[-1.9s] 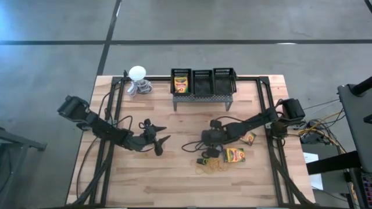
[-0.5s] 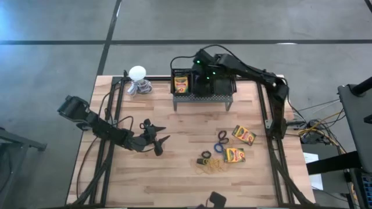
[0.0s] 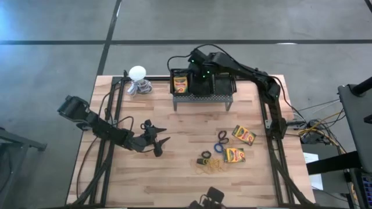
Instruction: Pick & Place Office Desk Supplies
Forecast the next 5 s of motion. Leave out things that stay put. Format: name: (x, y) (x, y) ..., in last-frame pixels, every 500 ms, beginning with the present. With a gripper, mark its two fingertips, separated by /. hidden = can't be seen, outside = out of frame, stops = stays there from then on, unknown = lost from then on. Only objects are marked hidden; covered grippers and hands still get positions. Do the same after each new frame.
yellow crayon box: (234, 155) (234, 155) (234, 155) (234, 155) (234, 155) (234, 155) (234, 155) (234, 156) (234, 159) (235, 162) (234, 164)
yellow crayon box: (244, 135) (244, 135) (244, 135) (244, 135) (244, 135) hidden hidden hidden hidden (238, 140) (237, 142)
robot's left gripper: (167, 130)/(170, 138) (167, 130)/(170, 138) (167, 130)/(170, 138) (167, 129)/(170, 137) (167, 129)/(170, 137) (166, 129)/(170, 137) (168, 128)/(172, 136) (175, 125)/(178, 133) stops
robot's right gripper: (197, 82)/(199, 79) (201, 96)/(202, 91) (216, 138)/(216, 133) (215, 154)/(215, 149) (226, 150)/(226, 145) (238, 140)/(240, 135) (233, 153)/(234, 146) (234, 156)/(233, 150) (235, 159)/(233, 153) (236, 164)/(234, 158) (235, 164)/(234, 162)

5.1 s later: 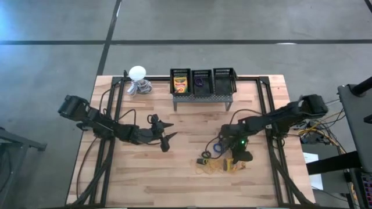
yellow crayon box: (234, 164) (221, 139) (215, 112) (220, 83) (218, 85) (212, 106) (206, 127) (200, 123) (194, 120) (189, 104) (184, 87)
robot's left gripper: (174, 125)/(177, 133) (174, 126)/(177, 134) (174, 126)/(177, 134) (174, 126)/(177, 134) (174, 126)/(177, 134) (182, 127)/(183, 137) (197, 123)/(197, 135) (197, 124)/(197, 133) (193, 119)/(193, 120) (181, 72)/(181, 73) (181, 80)/(182, 81)
robot's right gripper: (234, 164)/(233, 163) (220, 146)/(219, 144) (218, 93)/(219, 92) (226, 73)/(226, 72) (227, 70)/(228, 69) (217, 114)/(217, 113) (206, 128)/(206, 127) (200, 131)/(200, 129) (201, 127)/(202, 122) (207, 137)/(207, 131) (207, 136)/(206, 131)

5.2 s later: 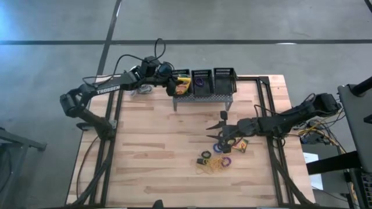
black hair tie: (222, 135) (222, 135) (222, 135) (222, 135) (222, 135) (222, 135) (222, 135) (222, 135) (220, 134) (211, 133) (202, 132)
robot's left gripper: (182, 81)/(183, 83) (182, 80)/(183, 82) (182, 79)/(184, 83) (183, 78)/(184, 78) (181, 78)/(182, 78) (179, 76)/(182, 79) (178, 68)/(181, 74) (180, 114)/(181, 120) (172, 133)/(173, 138) (168, 128)/(170, 133) (168, 128)/(170, 133)
robot's right gripper: (207, 136)/(206, 131) (207, 136)/(206, 131) (207, 136)/(207, 131) (207, 136)/(207, 131) (207, 136)/(207, 131) (207, 136)/(207, 131) (207, 136)/(207, 131) (215, 133)/(215, 128) (220, 138)/(222, 133) (224, 134)/(225, 130) (203, 128)/(203, 128)

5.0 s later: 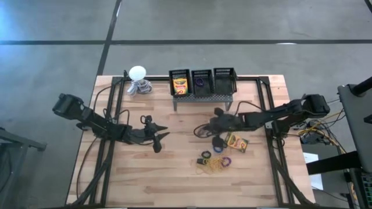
yellow crayon box: (237, 142) (237, 142) (237, 142) (237, 142) (237, 142) (237, 142) (237, 142) (225, 139) (207, 137) stops
black hair tie: (202, 132) hidden hidden (201, 90) stops
black hair tie: (223, 143) (223, 143) (223, 143) (223, 143) (223, 143) (223, 143) (223, 143) (219, 143) hidden (199, 146) (199, 146)
blue spiral hair tie: (218, 148) (218, 148) (218, 148) (218, 148) (218, 148) (218, 148) (218, 148) (215, 149) hidden (205, 150) (205, 150)
robot's left gripper: (168, 128)/(170, 133) (168, 129)/(169, 133) (167, 129)/(169, 134) (167, 130)/(169, 134) (167, 130)/(169, 135) (167, 131)/(168, 136) (168, 131)/(169, 136) (169, 130)/(170, 135) (177, 139)/(178, 144) (188, 147)/(188, 151) (196, 143)/(196, 143)
robot's right gripper: (203, 128)/(203, 128) (204, 85)/(205, 85) (203, 84)/(203, 84) (202, 88)/(204, 84) (203, 109)/(204, 104) (232, 137)/(234, 132) (238, 145)/(240, 137) (223, 141)/(227, 134) (199, 139)/(203, 133) (212, 136)/(215, 129) (209, 137)/(211, 133)

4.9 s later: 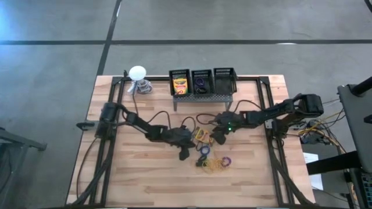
yellow crayon box: (205, 137) (205, 137) (205, 138) (197, 131) (191, 129) (190, 130) (188, 121) (180, 80) (182, 79) stops
robot's left gripper: (195, 145)/(195, 145) (196, 141)/(196, 142) (194, 141)/(194, 141) (185, 134)/(185, 134) (187, 130)/(187, 135) (192, 130)/(192, 137) (190, 124)/(190, 126) (181, 77)/(181, 78) (183, 79)/(183, 80) (182, 77)/(184, 80) (184, 76)/(185, 77)
robot's right gripper: (210, 137)/(212, 132) (203, 145)/(205, 140) (207, 143)/(208, 140) (200, 136)/(200, 135) (192, 134)/(192, 133) (192, 133)/(192, 132) (197, 138)/(197, 133) (199, 139)/(200, 133) stops

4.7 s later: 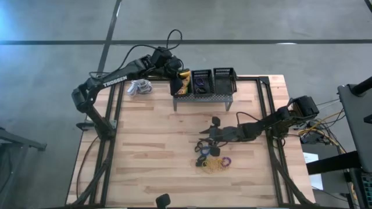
black hair tie: (199, 147) (199, 147) (199, 147) (199, 147) (199, 147) (199, 147) hidden hidden hidden (213, 102) (217, 89)
robot's left gripper: (184, 75)/(185, 78) (185, 80)/(185, 81) (183, 81)/(184, 82) (181, 74)/(184, 79) (175, 74)/(179, 80) (179, 94)/(181, 102) (183, 143)/(183, 151) (174, 133)/(176, 139) stops
robot's right gripper: (199, 139)/(200, 134) (199, 139)/(200, 135) (198, 139)/(199, 135) (198, 139)/(199, 135) (199, 139)/(199, 135) (199, 139)/(199, 135) (199, 149)/(199, 144) (198, 155)/(196, 148) (200, 153)/(199, 150) (197, 119)/(197, 119) (221, 78)/(222, 77)

